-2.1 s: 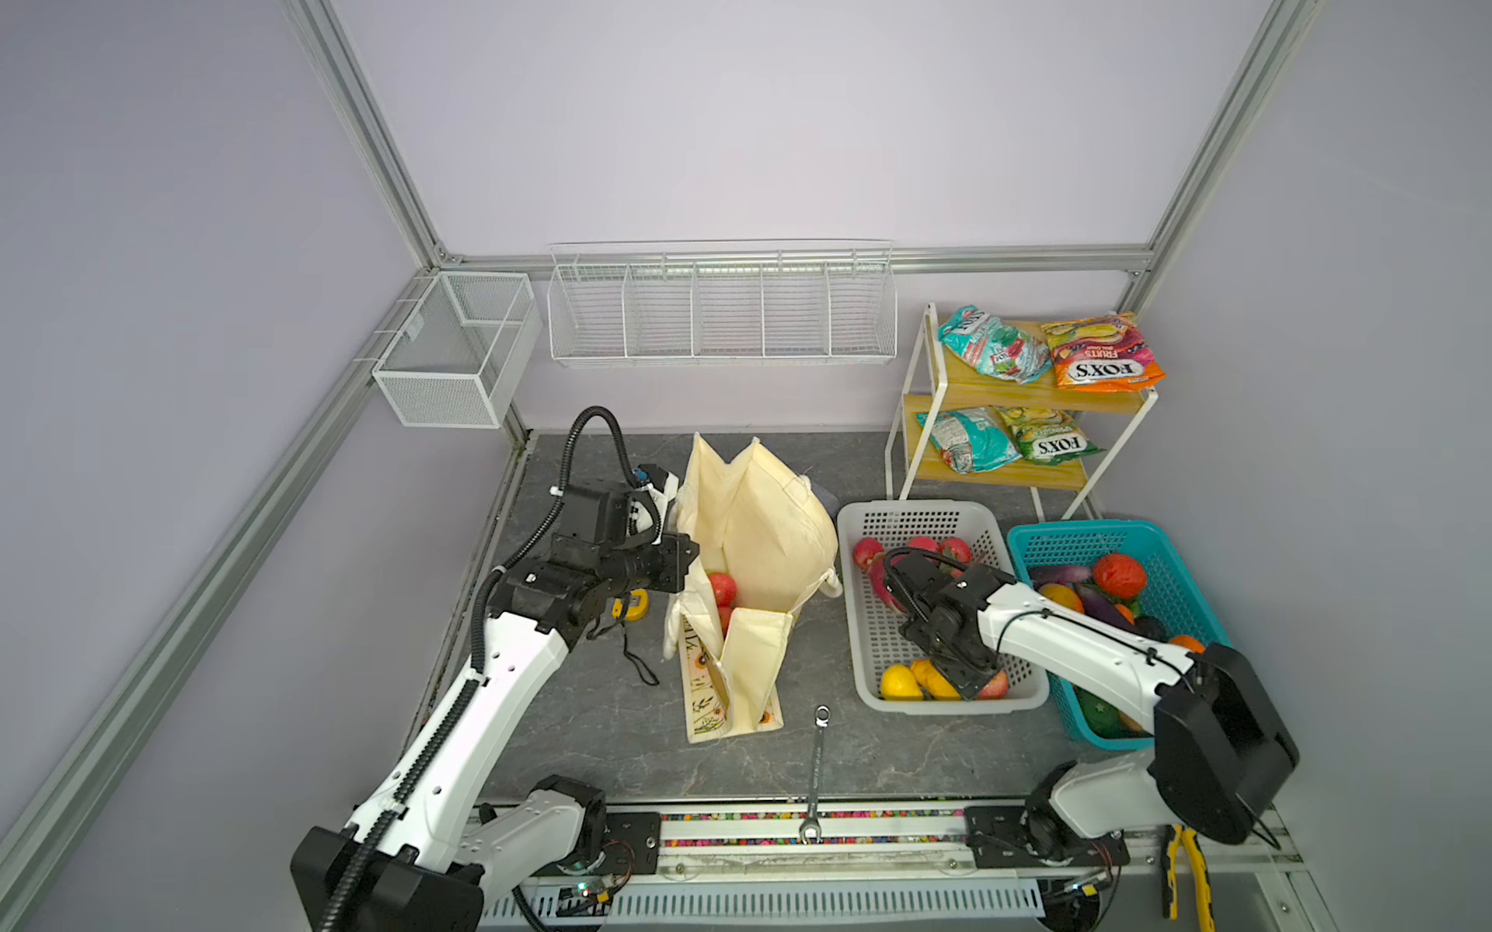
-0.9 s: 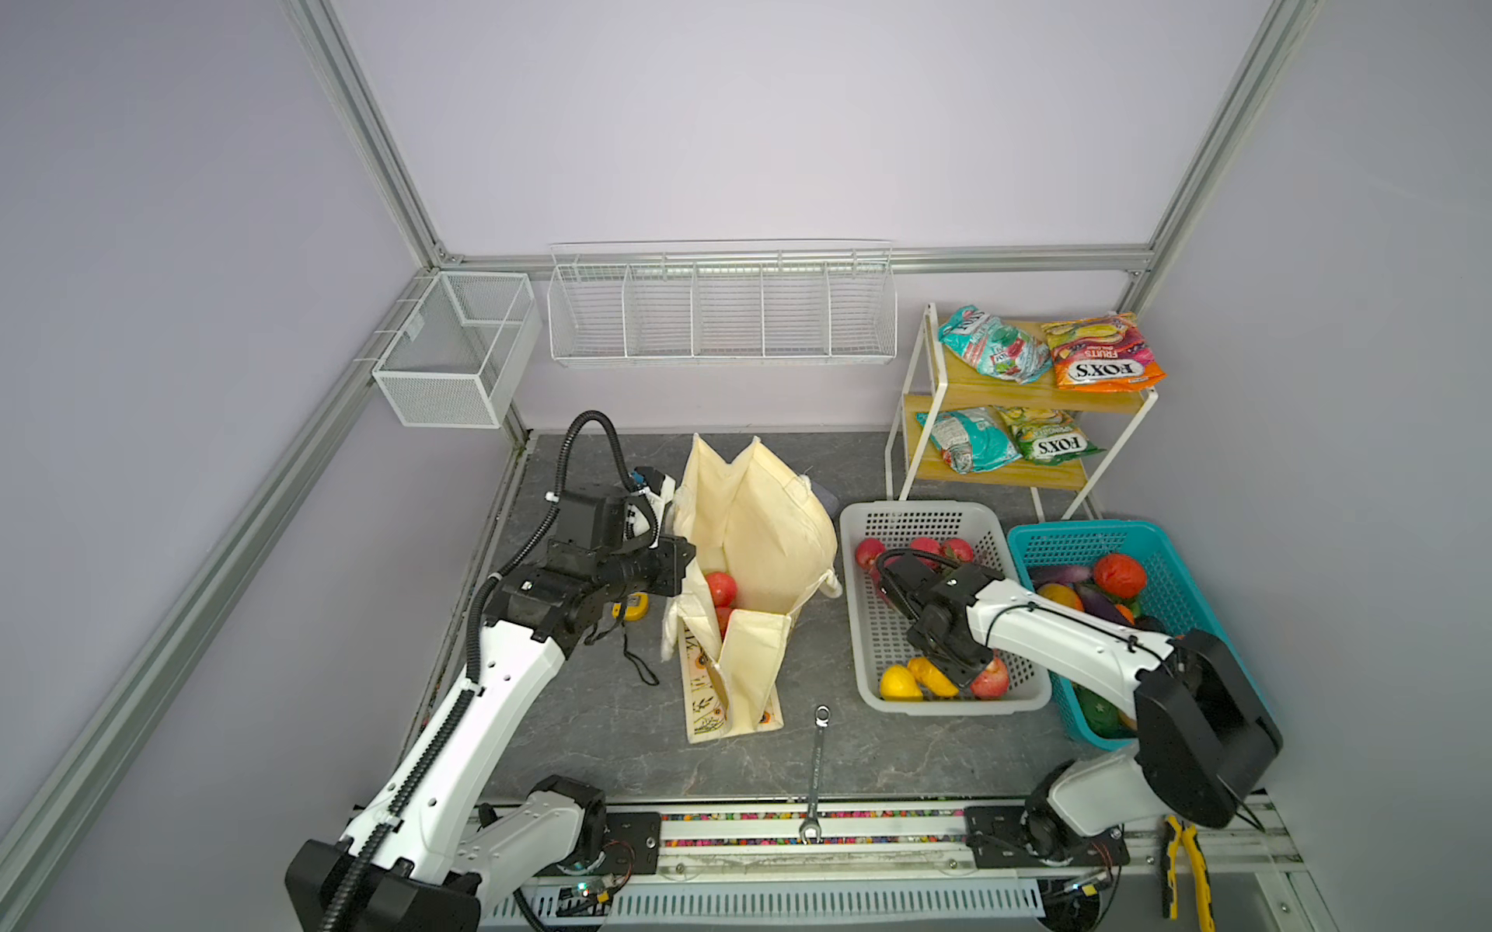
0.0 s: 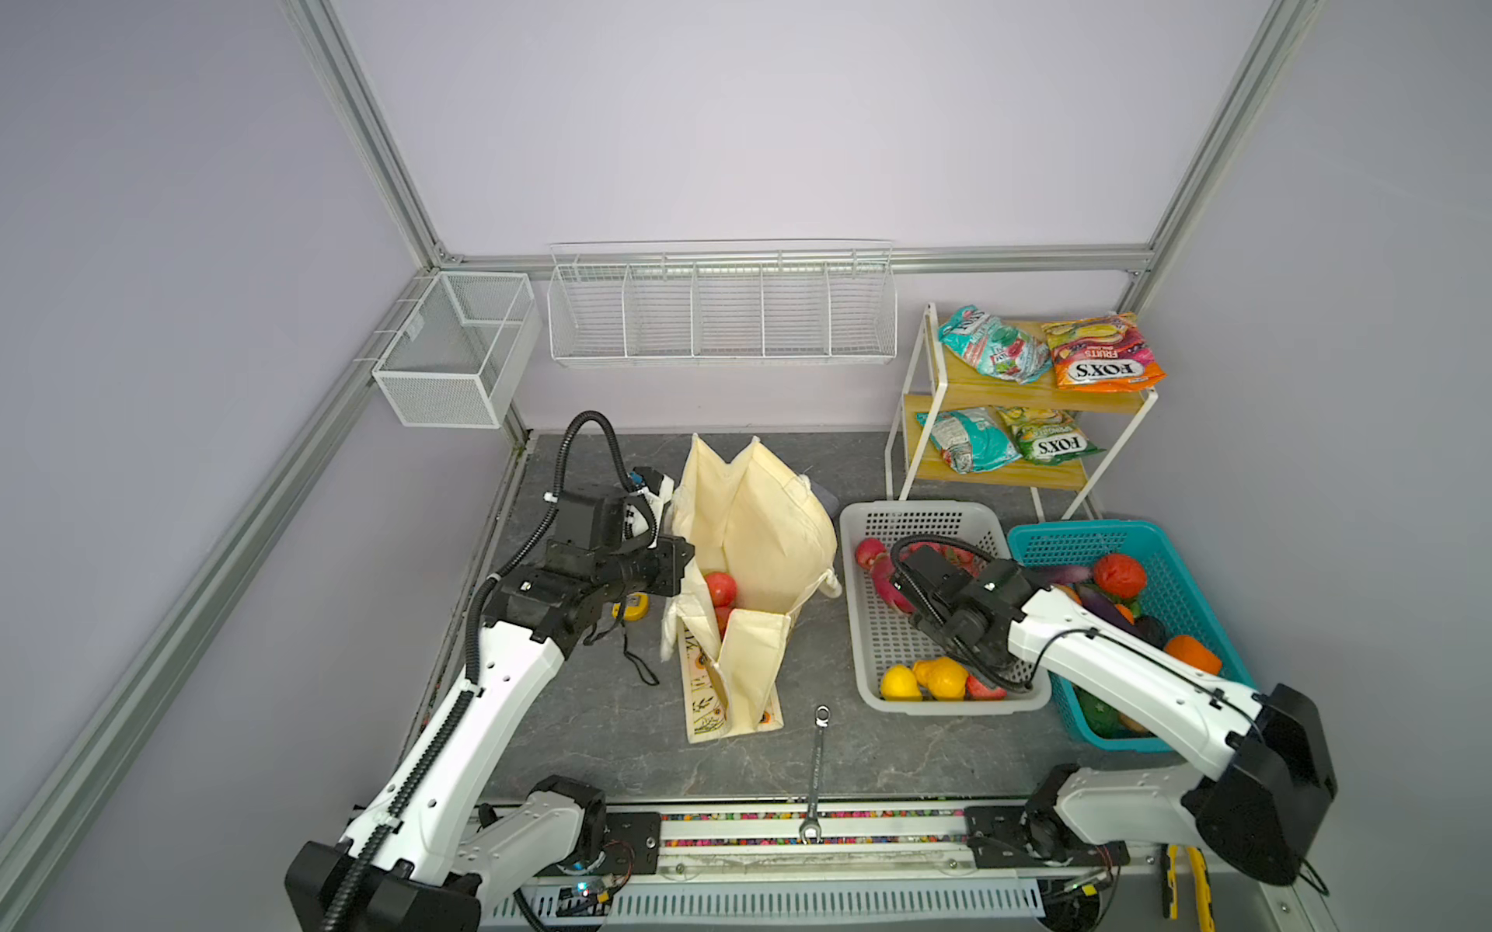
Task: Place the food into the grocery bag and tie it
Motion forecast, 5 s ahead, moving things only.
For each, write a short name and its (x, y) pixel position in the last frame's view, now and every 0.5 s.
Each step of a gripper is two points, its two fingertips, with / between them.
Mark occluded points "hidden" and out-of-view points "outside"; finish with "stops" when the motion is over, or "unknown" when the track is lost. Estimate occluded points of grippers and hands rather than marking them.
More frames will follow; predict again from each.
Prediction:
orange-yellow oblong fruit: (937, 676) (937, 676) (935, 680) (927, 676) (924, 668) (925, 622) (845, 531) (759, 557) (717, 587) (719, 609) (718, 609)
robot's right gripper: (936, 619)/(987, 659) (919, 643)/(970, 684) (913, 649)/(963, 687) (924, 657)/(952, 680) (925, 646)/(951, 669) (936, 599)/(961, 623) (837, 495)/(864, 510) (711, 524)/(741, 525) (701, 564)/(730, 562) (709, 591)/(737, 587) (703, 597)/(744, 593)

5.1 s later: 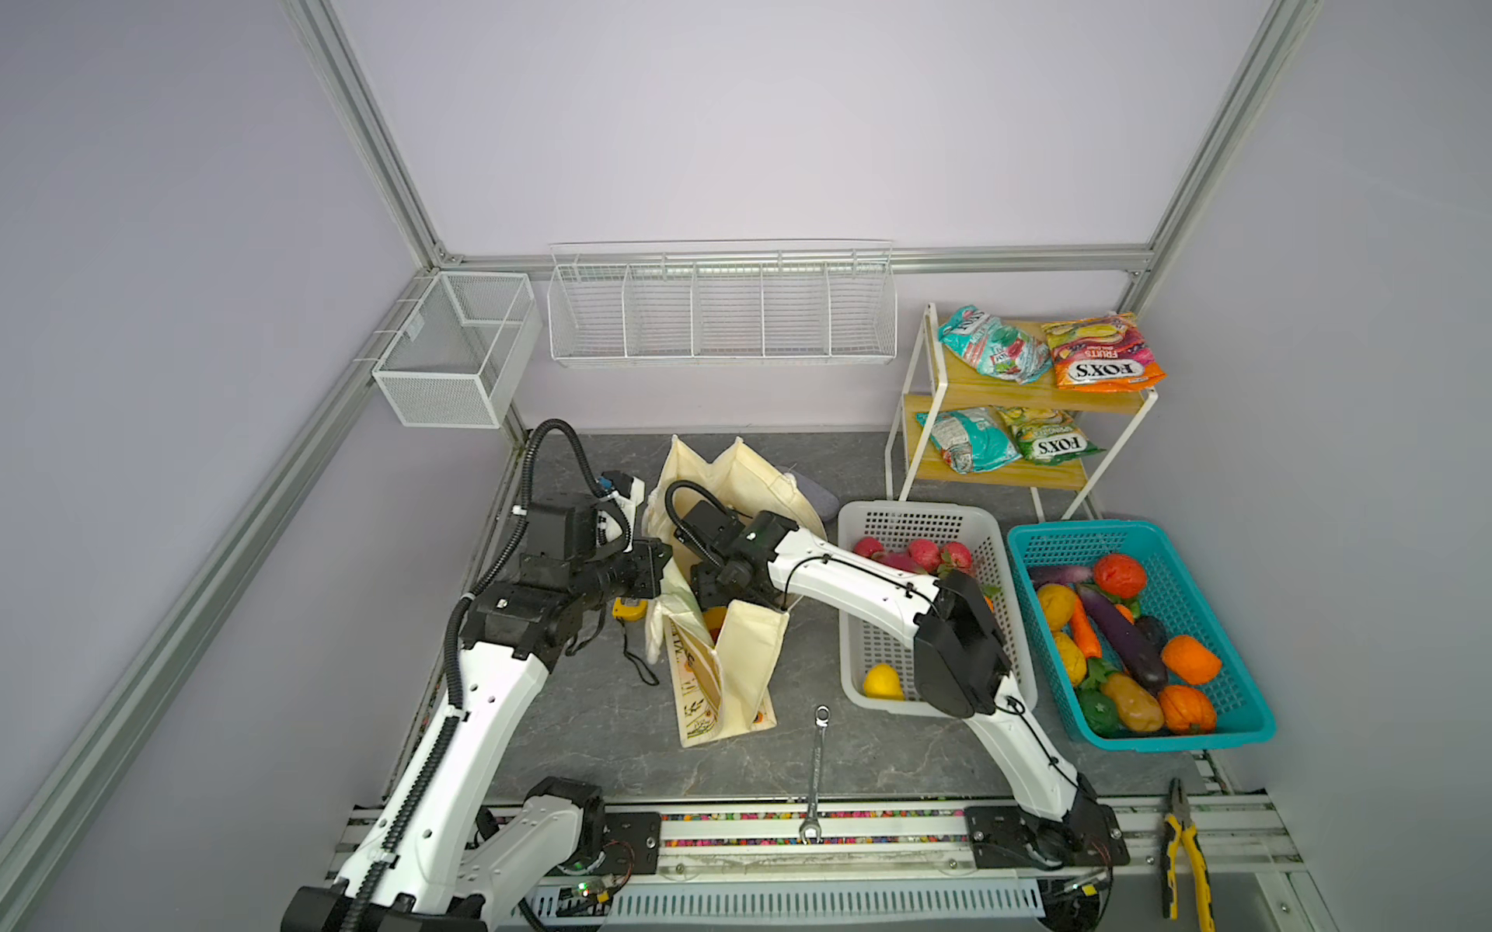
robot's right gripper: (702, 597)/(746, 593) (692, 547)/(746, 544) (748, 472)/(812, 474) (866, 566)/(929, 562) (902, 614)/(961, 615) (879, 658)/(937, 639) (862, 677)/(914, 654) (867, 687)/(917, 664) (890, 657)/(943, 639) (877, 663)/(930, 655) (881, 674)/(927, 668)

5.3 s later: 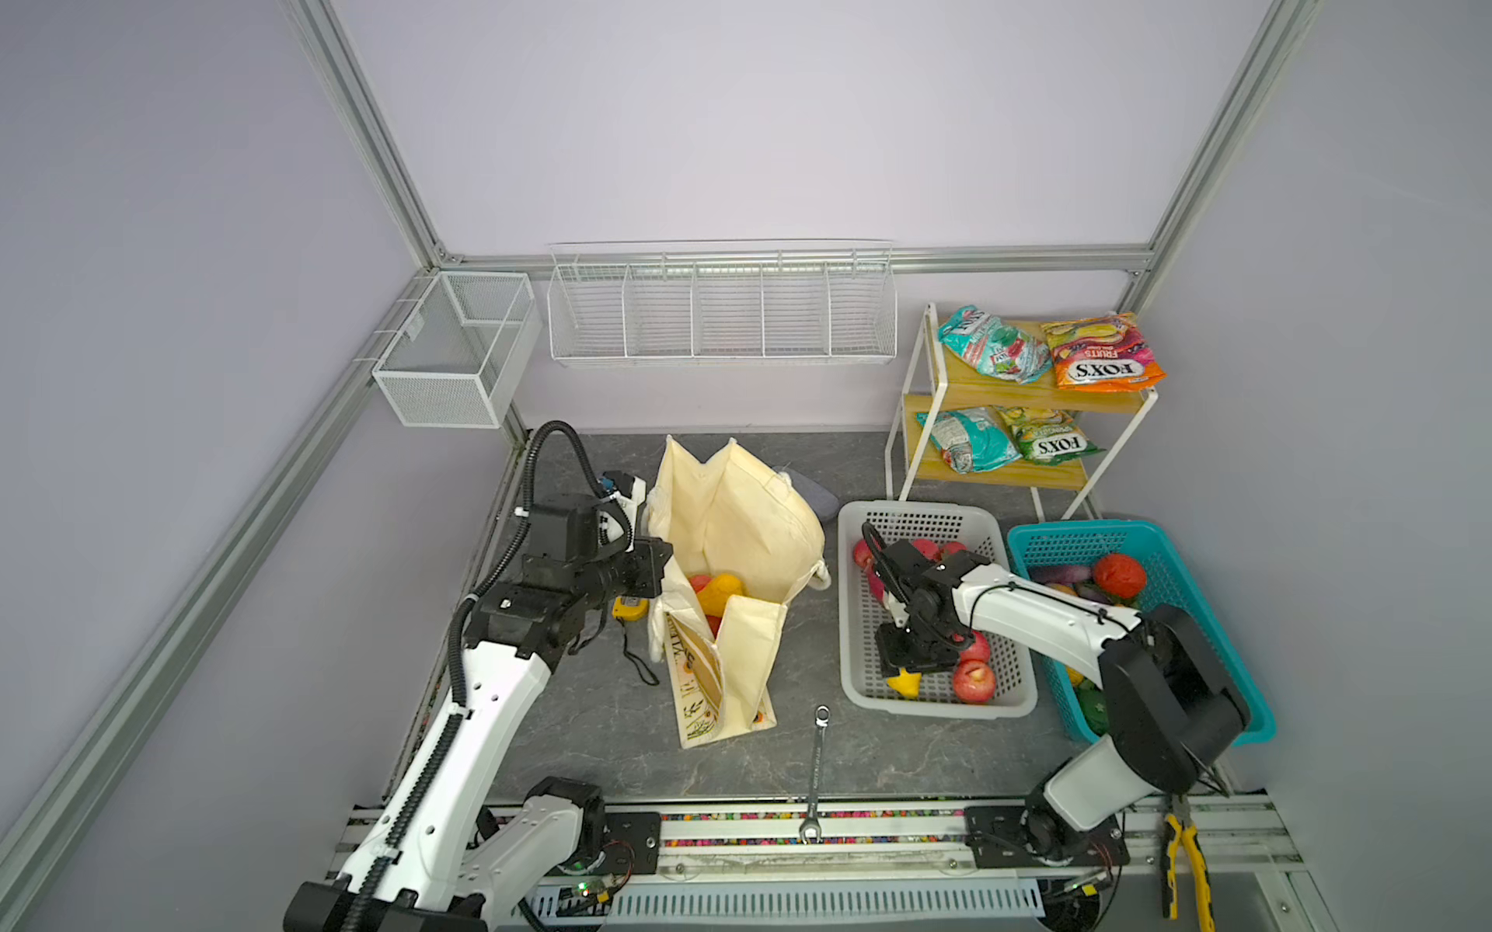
yellow lemon: (904, 680) (893, 616) (842, 562) (745, 534) (704, 552) hidden hidden hidden hidden (741, 603) (741, 603)
robot's right gripper: (884, 674)/(917, 671) (886, 654)/(916, 649) (841, 553)/(870, 542) (722, 532)/(748, 519) (689, 567)/(713, 552) (698, 593)/(722, 576) (712, 613)/(735, 596) (744, 598)/(773, 576) (736, 596)/(778, 567) (715, 546)/(764, 516) (796, 508)/(859, 485)

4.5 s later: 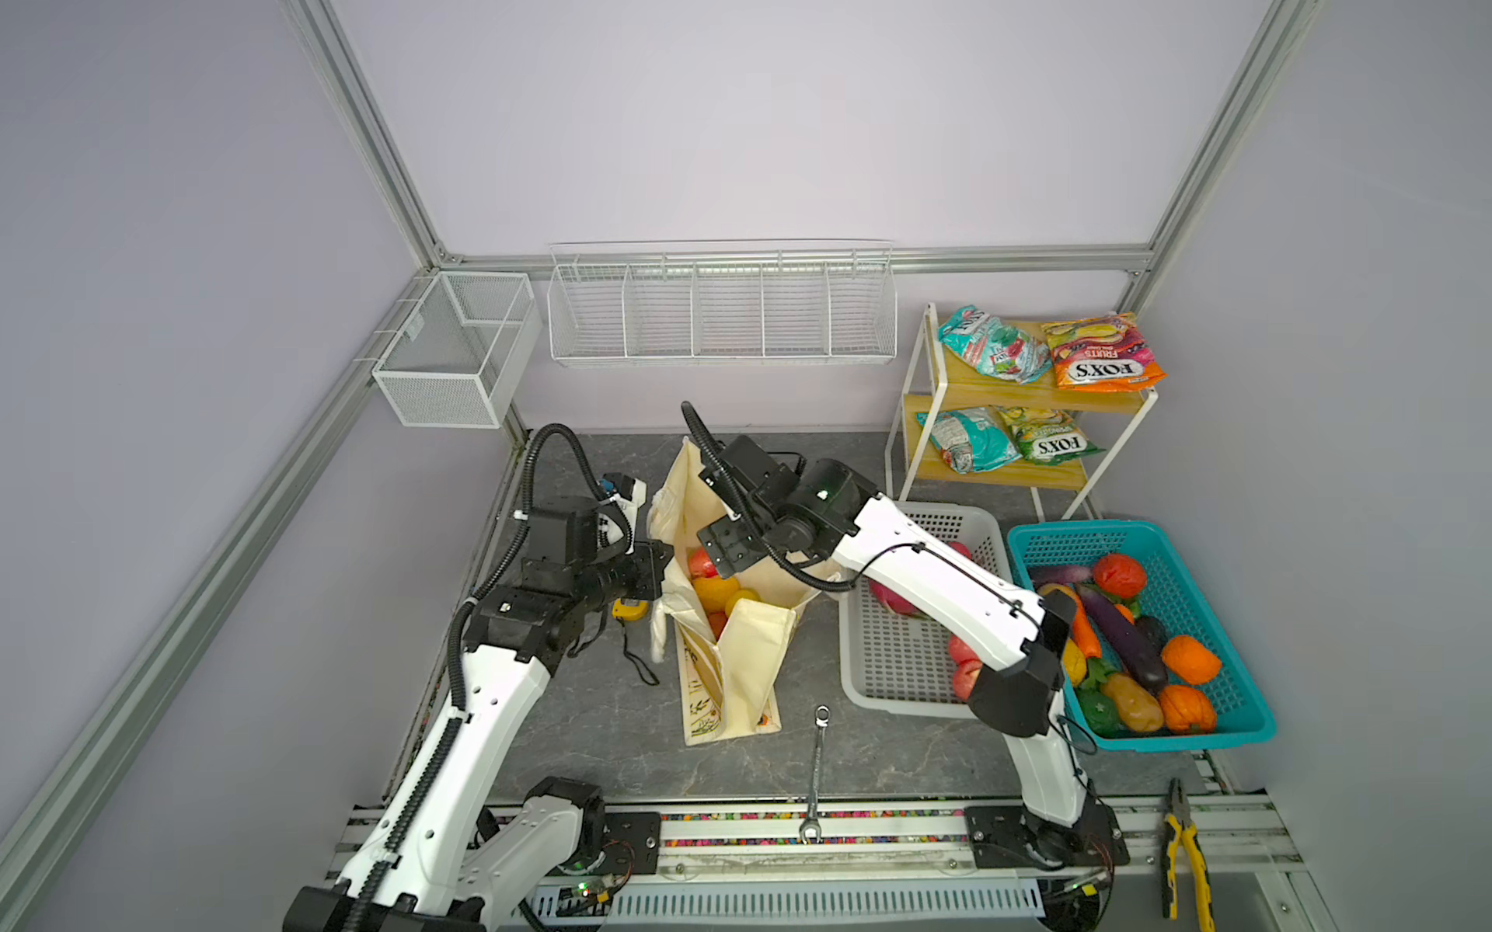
robot's right gripper: (715, 546)/(764, 516) (796, 508)/(859, 485) (910, 541)/(975, 542) (942, 594)/(1005, 600) (944, 625)/(1007, 628) (939, 640)/(1001, 639) (936, 649)/(996, 645) (915, 658)/(973, 654) (920, 648)/(977, 645) (910, 637)/(963, 641) (919, 639)/(961, 643)

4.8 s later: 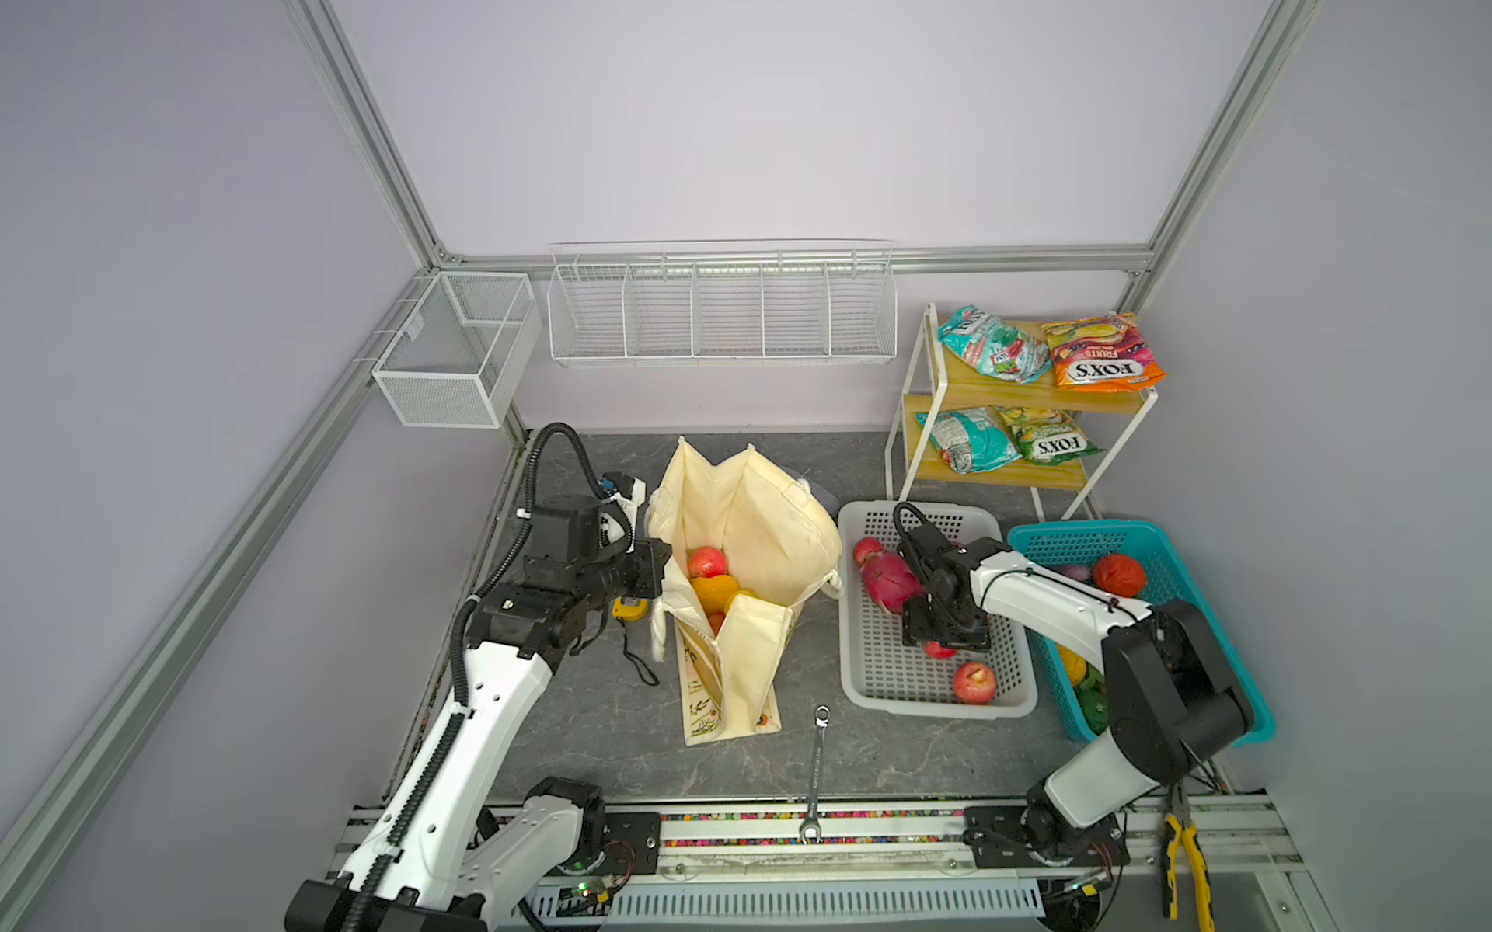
red apple: (940, 641) (947, 645) hidden (851, 540) (744, 571) (726, 593) (725, 610) (725, 617) stops
robot's right gripper: (915, 640)/(964, 644) (929, 639)/(963, 642) (940, 620)/(976, 626) (815, 527)/(851, 524) (715, 565)/(747, 556) (710, 592)/(741, 583) (710, 607)/(741, 598) (705, 611)/(740, 601) (703, 594)/(752, 578) (750, 550)/(808, 532) (869, 615)/(928, 603)

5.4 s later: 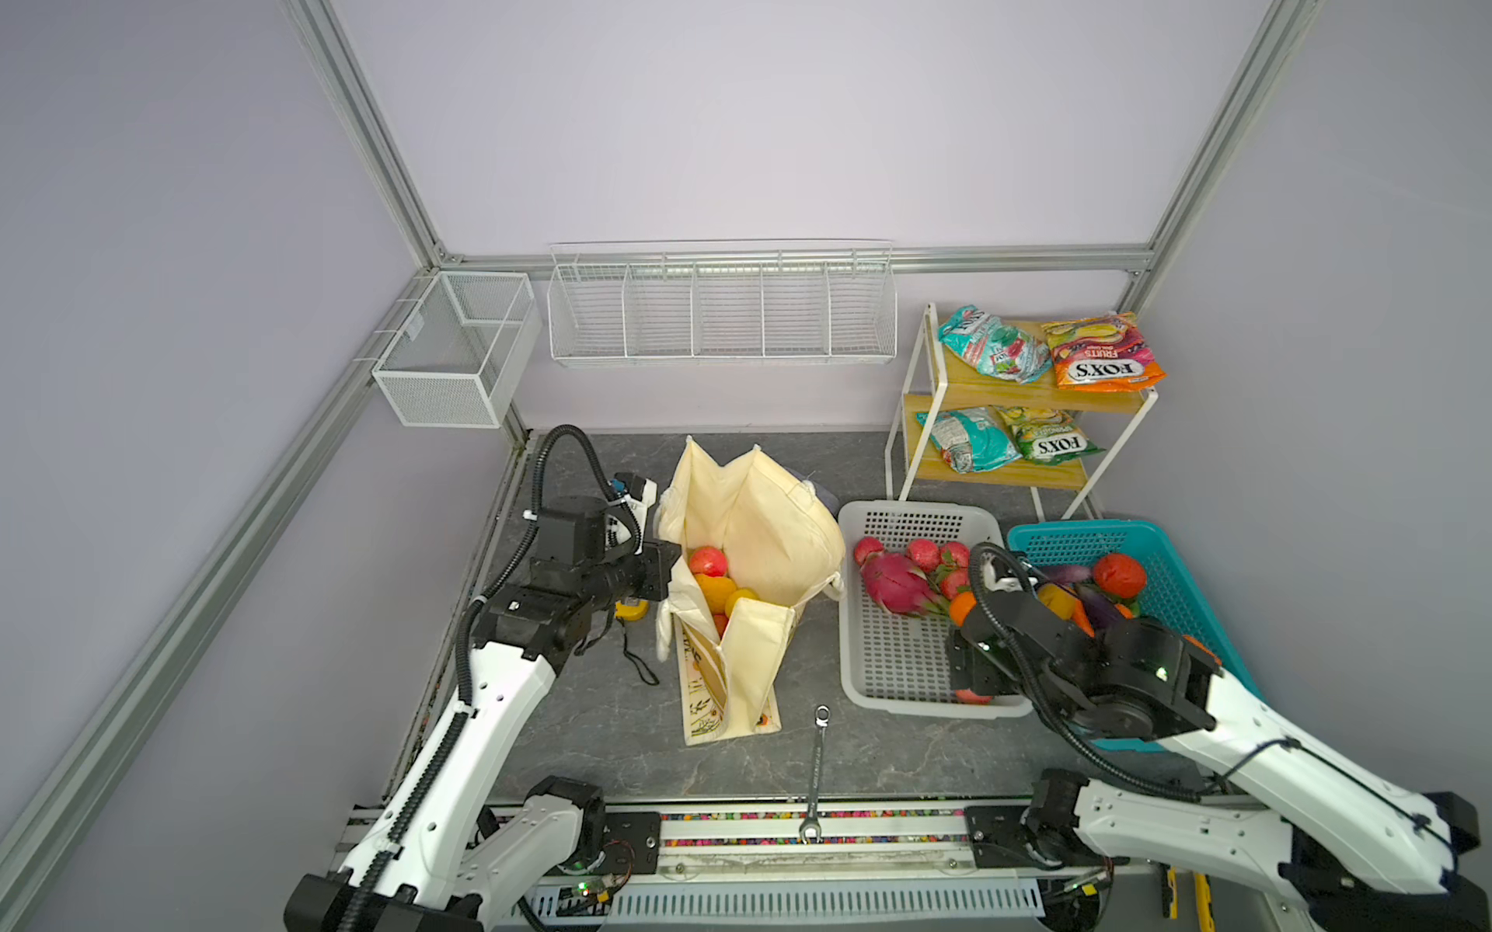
robot's right gripper: (949, 643)/(1014, 641) (1024, 647)/(1096, 657) (1012, 617)/(1080, 632) (1069, 582)/(1127, 623) (1123, 600)/(1172, 649) (1164, 612)/(1209, 663) (1168, 634)/(1212, 689) (1175, 641)/(1215, 697) (1174, 646)/(1207, 693) (1181, 648)/(1203, 681) (1175, 604)/(1199, 642)

